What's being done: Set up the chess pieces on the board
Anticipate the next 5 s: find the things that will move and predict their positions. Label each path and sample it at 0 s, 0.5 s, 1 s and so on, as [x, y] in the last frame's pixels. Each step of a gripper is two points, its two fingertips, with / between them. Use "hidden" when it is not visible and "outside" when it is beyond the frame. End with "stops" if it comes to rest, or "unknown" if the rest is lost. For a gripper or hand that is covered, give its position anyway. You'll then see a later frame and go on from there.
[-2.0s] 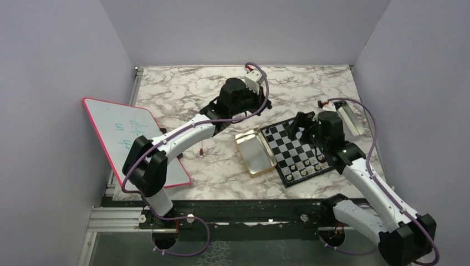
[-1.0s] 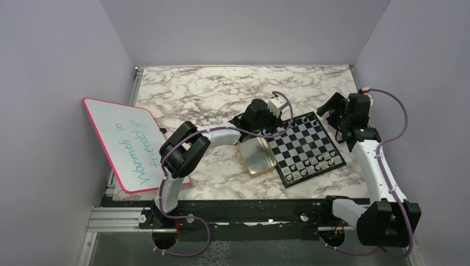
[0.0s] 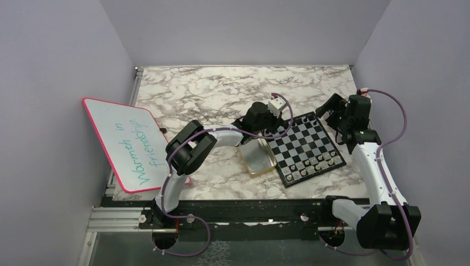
robot's left gripper: [284, 121]/[284, 121] [282, 125]/[282, 125] [281, 125]/[282, 125] [280, 123]/[282, 126] [277, 113]/[286, 121] [257, 106]/[273, 119] [235, 120]/[251, 134] [231, 123]/[247, 138] stops
robot's right gripper: [318, 110]/[335, 122] [318, 110]/[335, 123] [318, 111]/[335, 123] [318, 111]/[335, 123] [316, 112]/[333, 124] [318, 105]/[334, 117] [333, 104]/[342, 109] [336, 110]/[341, 112] [330, 108]/[335, 111] [329, 111]/[334, 113] [334, 114]/[337, 115]

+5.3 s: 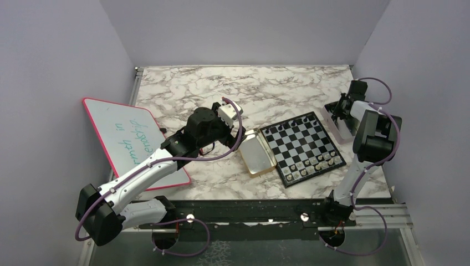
black chess pawn: [334, 118] [334, 118] [334, 118] [334, 118] [334, 118] [334, 119] [336, 107] hidden hidden [303, 125] [303, 127]
robot's right gripper: [335, 114]/[338, 115] [335, 114]/[338, 115] [336, 113]/[340, 115] [335, 113]/[340, 115] [333, 114]/[337, 116] [335, 117]/[336, 117] [338, 104]/[339, 104] [324, 100]/[325, 100] [302, 120]/[304, 121] [302, 125]/[303, 125] [303, 127]/[304, 127]

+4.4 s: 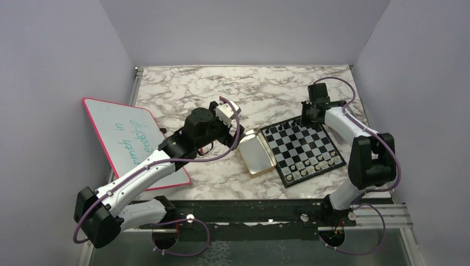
robot's right gripper: [302, 125]/[303, 125] [303, 127]/[304, 127] [303, 128]/[304, 128] [303, 127]/[304, 127] [303, 126]/[304, 127] [302, 126]/[305, 126] [302, 122]/[306, 123] [320, 108]/[323, 109] [338, 102]/[342, 104] [334, 108]/[339, 111] [330, 109]/[336, 112]

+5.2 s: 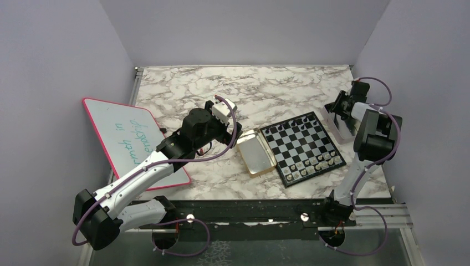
black chess pawn: [330, 109] [330, 109] [330, 109] [331, 109] [335, 108] [333, 102] [304, 104] [275, 116] [257, 130] [248, 137] [248, 138]
robot's left gripper: [224, 116]/[242, 131] [224, 116]/[242, 130] [224, 116]/[242, 130] [224, 116]/[242, 130] [225, 116]/[242, 131] [225, 116]/[243, 131] [229, 117]/[246, 130] [244, 111]/[251, 132] [252, 127]/[250, 142] [252, 136]/[250, 145] [252, 137]/[250, 145]
robot's right gripper: [330, 109]/[336, 112] [330, 108]/[336, 110] [331, 109]/[334, 110] [332, 109]/[333, 110] [334, 108]/[335, 108] [336, 105]/[337, 106] [307, 100]/[308, 100] [268, 124]/[268, 124] [256, 134]/[257, 134] [249, 141]/[250, 141] [250, 141]/[250, 141]

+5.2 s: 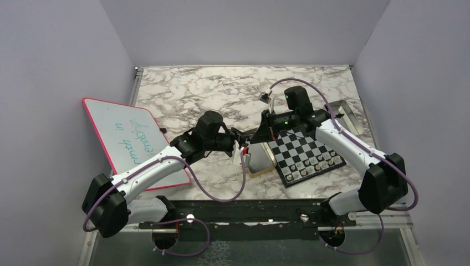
black chess pawn: [248, 138] hidden [258, 129] [259, 126] [262, 123] [274, 122] [288, 121] [299, 122] [297, 123] [297, 126] [296, 128]
robot's left gripper: [251, 137]/[249, 144] [251, 137]/[251, 140] [254, 130]/[254, 133] [254, 128]/[256, 133] [251, 123]/[258, 140] [240, 122]/[250, 144] [231, 122]/[242, 144] stops
robot's right gripper: [250, 142]/[251, 141] [251, 139]/[252, 139] [254, 130]/[255, 129] [255, 127]/[256, 127] [263, 121]/[263, 120] [272, 123]/[273, 123] [291, 125]/[292, 125] [297, 125]/[298, 125] stops

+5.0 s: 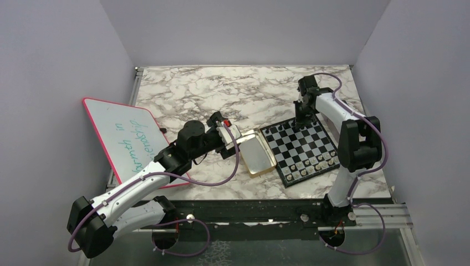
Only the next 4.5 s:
robot's left gripper: [230, 120]/[241, 142] [230, 120]/[241, 142] [229, 120]/[241, 142] [229, 120]/[241, 142] [229, 120]/[241, 142] [229, 120]/[240, 142] [228, 120]/[240, 142] [229, 120]/[241, 141] [229, 120]/[243, 140] [223, 116]/[240, 133]
robot's right gripper: [298, 127]/[299, 127] [298, 127]/[299, 127] [297, 128]/[299, 128] [296, 128]/[299, 128] [296, 128]/[299, 128] [296, 128]/[298, 128] [296, 128]/[299, 128] [311, 113]/[315, 113] [342, 104]/[347, 107] [339, 112]/[342, 116]

